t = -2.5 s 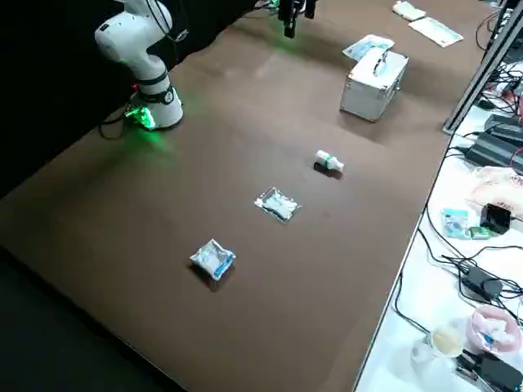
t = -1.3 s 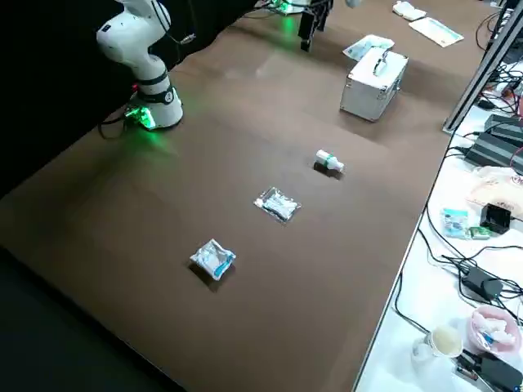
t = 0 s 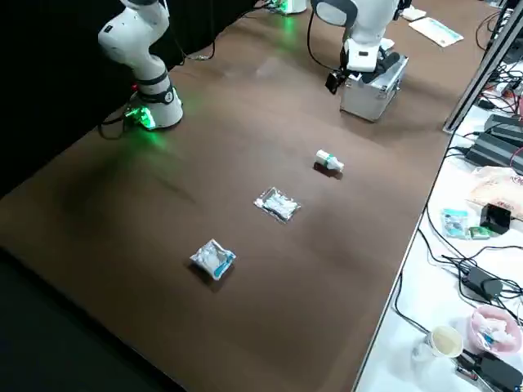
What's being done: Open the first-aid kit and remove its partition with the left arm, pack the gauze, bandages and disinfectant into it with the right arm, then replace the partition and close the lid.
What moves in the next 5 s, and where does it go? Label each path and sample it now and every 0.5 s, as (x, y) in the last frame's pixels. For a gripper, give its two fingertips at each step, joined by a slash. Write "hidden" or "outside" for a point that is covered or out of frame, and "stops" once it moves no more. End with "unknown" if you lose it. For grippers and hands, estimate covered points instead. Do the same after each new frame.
robot's left gripper: (395, 18)/(377, 11) (395, 35)/(373, 31) (392, 39)/(369, 36) (388, 46)/(366, 43) (392, 49)/(370, 48) (391, 57)/(370, 55) (387, 58)/(374, 57) (387, 57)/(376, 57) stops
robot's right gripper: (333, 92)/(354, 77) (337, 94)/(360, 83) (356, 100)/(381, 93) (364, 110)/(389, 109) (366, 105)/(390, 103) (365, 105)/(389, 104) (361, 110)/(385, 110) stops

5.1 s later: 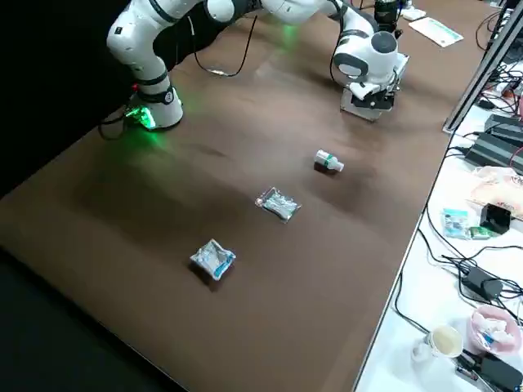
silver first-aid kit with hinged lid: (374, 84) (374, 82) (374, 80) (374, 77) (373, 75) (372, 74) (371, 72) stops
robot's left gripper: (383, 56)/(380, 56) (382, 50)/(379, 50) (380, 46)/(376, 45) (376, 42)/(373, 42) (371, 40)/(368, 39) (365, 38)/(362, 37) (359, 36)/(355, 34) (357, 32)/(347, 26) (349, 24)/(337, 15) outside outside

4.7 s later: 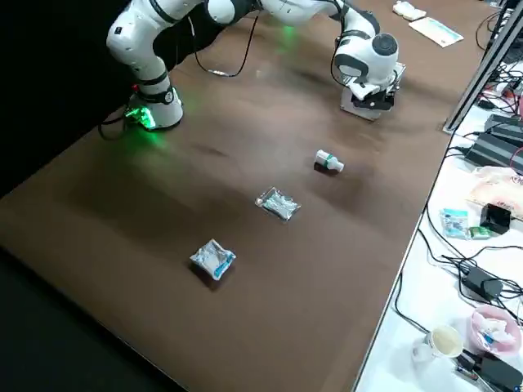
robot's left gripper: outside outside (398, 13)/(396, 8) (401, 31)/(402, 26) (404, 35)/(405, 30) (400, 41)/(403, 35) (392, 50)/(397, 43) (385, 55)/(391, 48) (380, 59)/(387, 52) (374, 62)/(380, 56) (372, 67)/(378, 61)
robot's right gripper: (360, 106)/(382, 108) (360, 105)/(382, 108) (363, 102)/(386, 104) (360, 100)/(384, 102) (356, 99)/(381, 95) (357, 84)/(380, 69) (342, 104)/(361, 87) (336, 125)/(349, 107) (339, 133)/(350, 114) (339, 138)/(350, 120) (325, 156)/(338, 138)

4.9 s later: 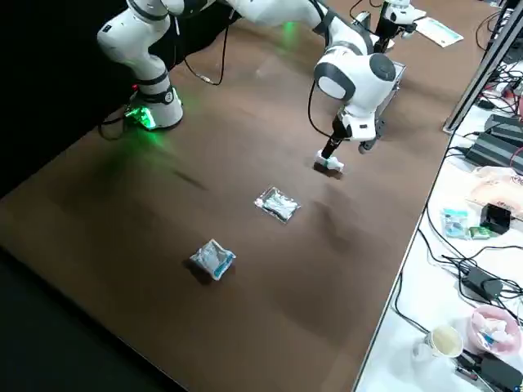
white partition tray: (377, 79) (377, 79) (377, 79) (377, 79) (377, 79) (377, 79) (378, 79) (382, 72) (386, 63) (392, 54) (409, 51)
robot's left gripper: (372, 67)/(378, 61) (370, 68)/(376, 62) (367, 72)/(373, 65) (369, 72)/(372, 69) (370, 72)/(372, 70) (369, 72)/(370, 71) (370, 72)/(370, 71) (371, 70)/(371, 70) (377, 57)/(378, 57) (390, 42)/(390, 42) (424, 18)/(424, 17)
robot's right gripper: (326, 155)/(338, 138) (321, 162)/(333, 144) (317, 166)/(329, 149) (317, 167)/(328, 150) (316, 167)/(328, 150) (314, 168)/(325, 153) (315, 165)/(324, 154) (318, 163)/(326, 153) stops

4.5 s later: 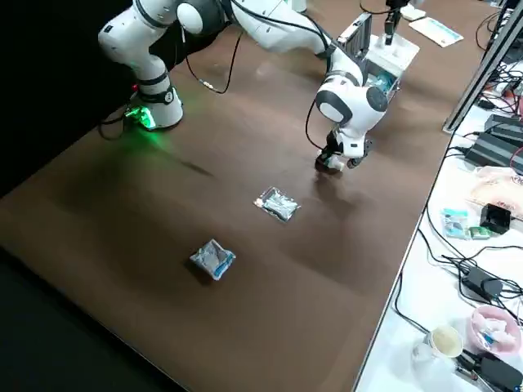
white partition tray: (391, 55) (408, 51) (426, 47) (426, 53) (425, 61) (423, 69) stops
white disinfectant bottle: (330, 161) (334, 152) (337, 143) (348, 121) (360, 97) (373, 73) (373, 79) hidden hidden hidden hidden
robot's left gripper: (388, 43)/(388, 43) (422, 19)/(422, 18) (428, 29)/(429, 28) (425, 50)/(425, 49) (425, 52)/(425, 51) (421, 57)/(423, 55) (434, 20)/(440, 11) outside outside outside outside
robot's right gripper: (320, 161)/(325, 154) (320, 160)/(325, 153) (323, 148)/(329, 141) (342, 103)/(349, 97) (362, 79)/(368, 73) (363, 76)/(369, 70) (363, 84)/(369, 78) (361, 87)/(374, 72) (362, 98)/(377, 83) (325, 130)/(344, 119) (306, 161)/(323, 155)

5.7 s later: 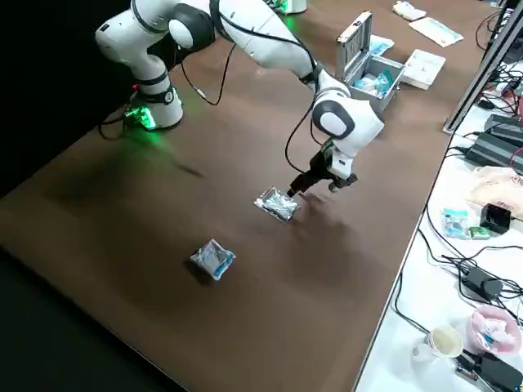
flat silver foil packet: (277, 204) (277, 204) (275, 205) (273, 206) (271, 207) (298, 163) (330, 111) (358, 78) (374, 65) (376, 72) (378, 77)
robot's right gripper: (291, 194)/(303, 189) (286, 199)/(296, 195) (284, 201)/(291, 198) (283, 202)/(288, 201) (284, 203)/(285, 202) (296, 178)/(296, 178) (336, 106)/(336, 105) (361, 66)/(362, 65) (383, 49)/(383, 49) (385, 54)/(385, 54) (382, 68)/(383, 67)

